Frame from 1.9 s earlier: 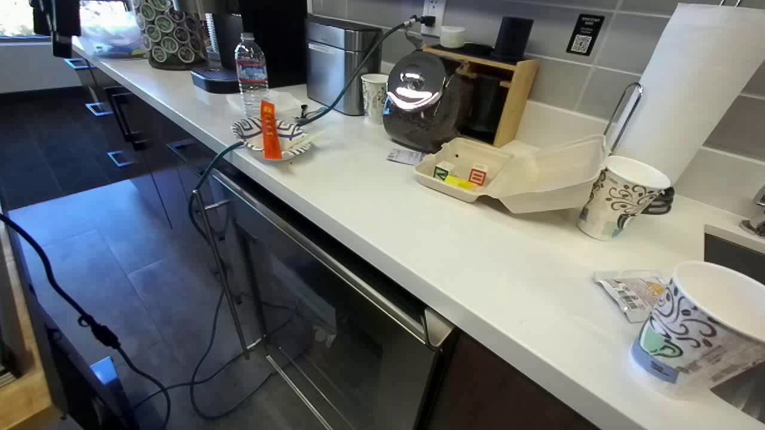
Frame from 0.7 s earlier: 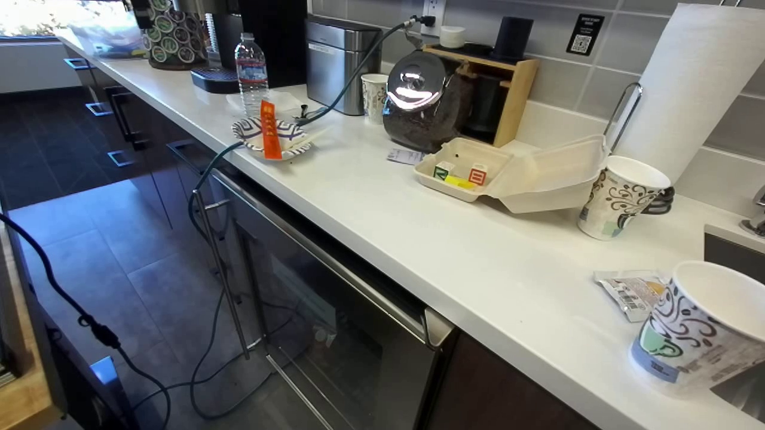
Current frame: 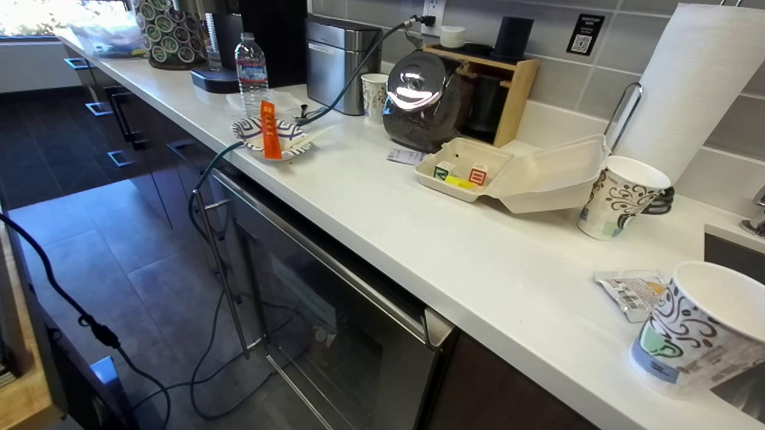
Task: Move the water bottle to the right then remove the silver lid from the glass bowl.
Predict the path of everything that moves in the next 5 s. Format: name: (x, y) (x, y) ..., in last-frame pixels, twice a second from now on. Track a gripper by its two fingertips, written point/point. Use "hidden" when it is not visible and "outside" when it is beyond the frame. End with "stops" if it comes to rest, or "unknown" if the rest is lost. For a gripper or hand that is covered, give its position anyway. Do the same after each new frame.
clear plastic water bottle: (252, 76) (252, 76) (252, 76) (252, 76) (252, 76) (252, 76) (251, 76) (257, 68) (272, 52) (289, 38) (324, 57)
black robot gripper: (177, 12)/(192, 10) (188, 12)/(206, 8) (206, 10)/(225, 5) (222, 18)/(242, 13) (234, 34)/(252, 28) (239, 37)/(253, 32) (240, 36)/(250, 33) (239, 35)/(249, 32) outside outside outside

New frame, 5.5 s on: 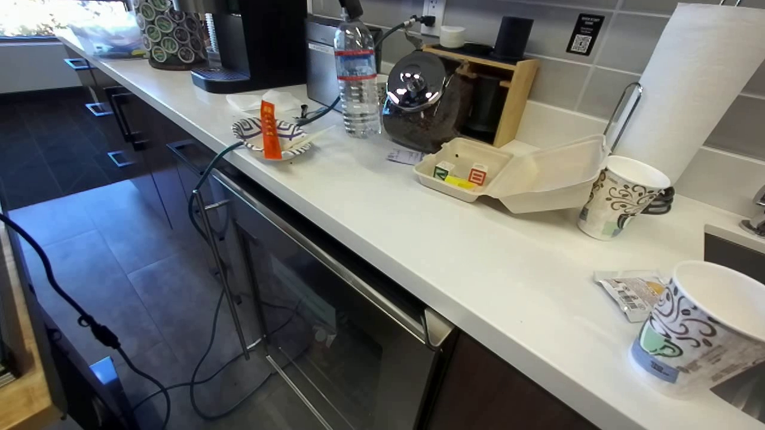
clear plastic water bottle: (357, 75) (382, 122) (400, 152) (426, 151) (453, 146) (467, 155) (471, 164) stops
black robot gripper: (349, 18)/(359, 14) (388, 63)/(396, 58) (411, 90)/(417, 82) (444, 97)/(449, 89) (470, 93)/(474, 85) (483, 104)/(487, 96) (489, 103)/(495, 94) (496, 83)/(505, 72) (503, 64)/(515, 51) outside outside

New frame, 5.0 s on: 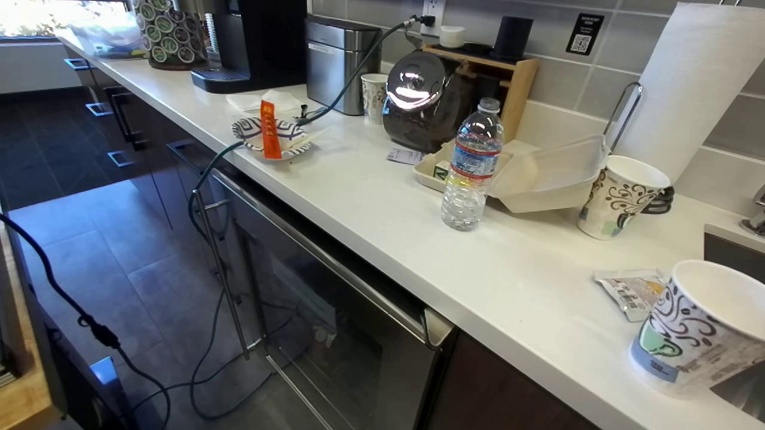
black robot gripper: outside outside outside outside outside (326, 25)/(362, 38) (337, 37)/(371, 46) (366, 57)/(397, 65) (397, 77)/(427, 85) (410, 85)/(435, 91) (412, 84)/(429, 89)

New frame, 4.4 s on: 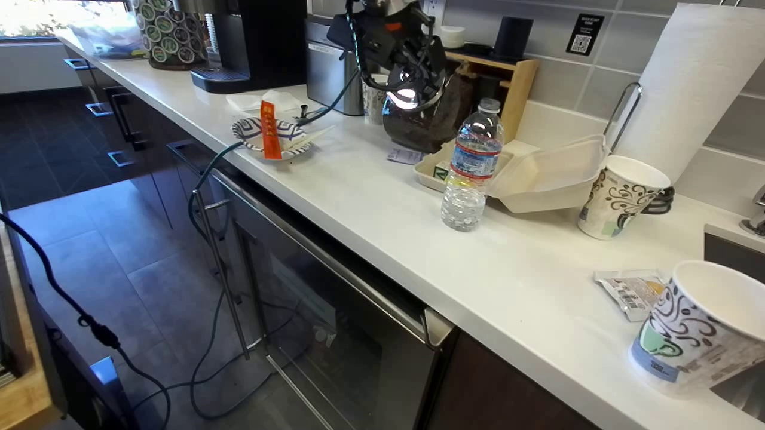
round silver lid: (416, 82) (417, 81) (418, 77) (400, 42) (350, 10) (302, 9) (262, 23) (223, 37) (251, 62) (260, 70) (251, 84)
black robot gripper: (410, 85)/(436, 92) (411, 84)/(431, 89) (414, 81)/(427, 85) (396, 50)/(409, 54) (343, 18)/(357, 21) (295, 14)/(309, 17) (256, 26)/(270, 28) (218, 39)/(231, 39) (246, 63)/(259, 62) (255, 71)/(267, 70) (245, 86)/(259, 85)

